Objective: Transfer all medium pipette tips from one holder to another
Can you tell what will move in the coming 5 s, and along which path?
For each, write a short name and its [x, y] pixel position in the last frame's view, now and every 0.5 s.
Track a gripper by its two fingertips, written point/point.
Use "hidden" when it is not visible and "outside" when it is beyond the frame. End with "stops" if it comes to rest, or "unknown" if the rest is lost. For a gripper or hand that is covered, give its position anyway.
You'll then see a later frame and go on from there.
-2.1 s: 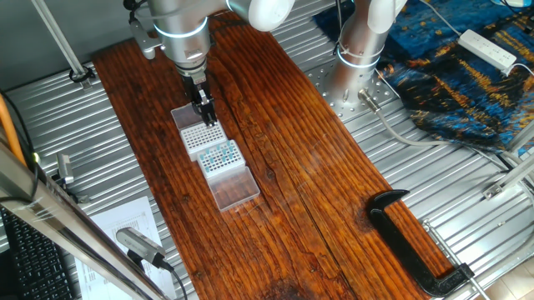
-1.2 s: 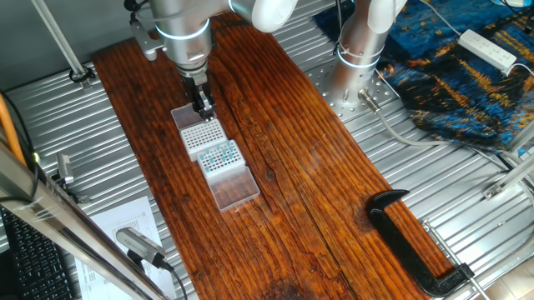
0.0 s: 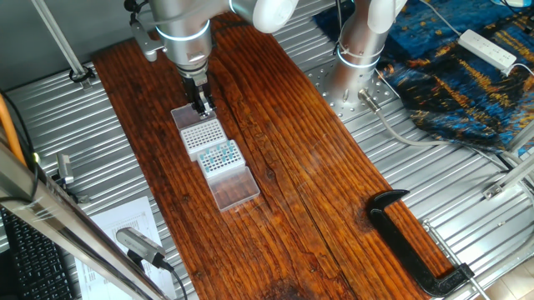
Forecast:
gripper: [202, 116]/[202, 116] [202, 116]/[202, 116] [202, 116]/[202, 116] [202, 116]/[202, 116] [204, 110]/[204, 110] [202, 112]/[202, 112] [203, 114]/[200, 110] [198, 116]/[198, 116] [201, 126]/[201, 126] [192, 140]/[192, 140] [192, 153]/[192, 153]

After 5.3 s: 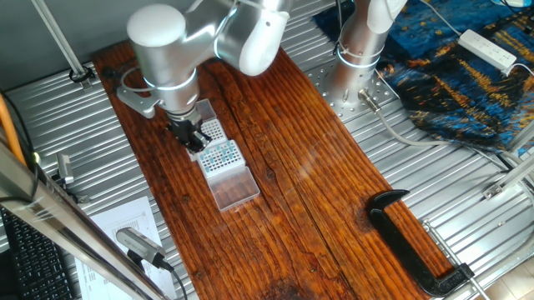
blue pipette tip: [210, 155] [210, 155] [210, 155] [210, 155] [210, 155] [210, 155] [210, 155] [210, 155] [210, 153] [209, 146] [209, 140]
gripper: [193, 152]/[193, 152] [198, 155]/[192, 151] [202, 152]/[196, 149] [204, 153]/[198, 150] [204, 152]/[202, 151] [203, 152]/[203, 152] [207, 154]/[201, 151] [208, 154]/[202, 151] [206, 153]/[205, 152] [205, 149]/[203, 148] [205, 140]/[204, 139]

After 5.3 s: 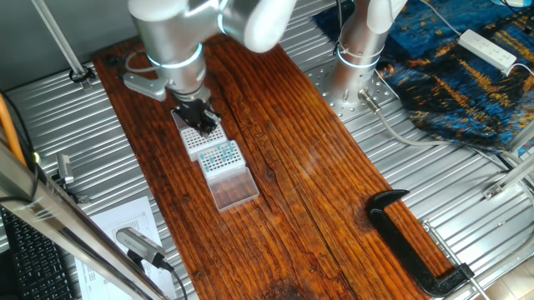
blue pipette tip: [209, 137] [206, 122] [209, 111] [208, 112] [208, 114] [210, 115] [214, 115] [214, 117] [215, 121] [215, 121] hidden
gripper: [204, 135]/[203, 134] [206, 117]/[205, 116] [207, 107]/[205, 107] [207, 109]/[205, 109] [205, 112]/[203, 111] [210, 111]/[208, 111] [211, 111]/[209, 111] [211, 112]/[210, 112] [213, 113]/[208, 111] [202, 121]/[195, 119] [204, 137]/[198, 135]

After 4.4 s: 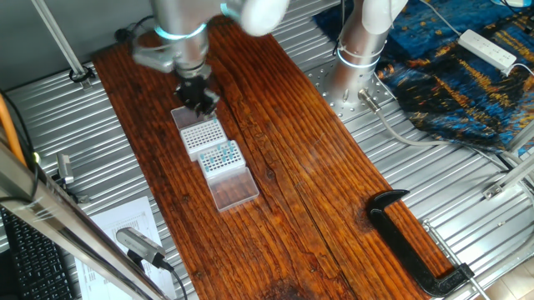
gripper: [205, 118]/[199, 116] [203, 135]/[197, 132] [206, 145]/[200, 142] [209, 149]/[203, 145] [214, 148]/[208, 145] [216, 148]/[211, 145] [218, 149]/[213, 145] [219, 150]/[213, 146] [220, 149]/[215, 146] [219, 148]/[216, 146] [218, 145]/[216, 144]

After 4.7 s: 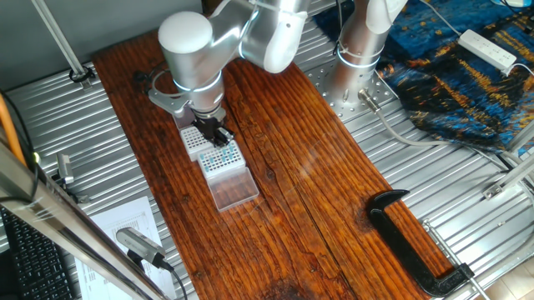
blue pipette tip: [221, 150] [221, 148] [215, 142] [209, 134] [201, 123] [195, 113] [198, 113] [201, 114] [204, 115] [204, 118] [206, 121]
gripper: [218, 147]/[217, 146] [217, 144]/[216, 143] [213, 137]/[211, 136] [206, 131]/[204, 130] [198, 115]/[196, 114] [191, 108]/[189, 107] [196, 110]/[194, 110] [199, 112]/[197, 111] [202, 111]/[201, 110] stops

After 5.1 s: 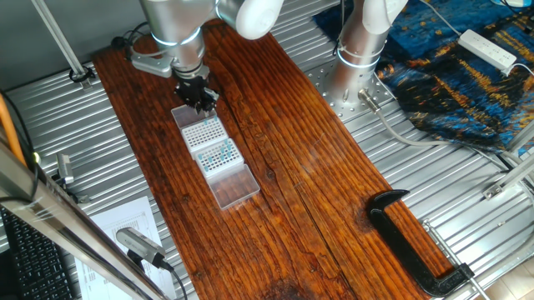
gripper: [204, 114]/[199, 112] [205, 120]/[199, 118] [211, 136]/[205, 133] [217, 140]/[212, 137] [223, 140]/[217, 137] [226, 141]/[221, 138] stops

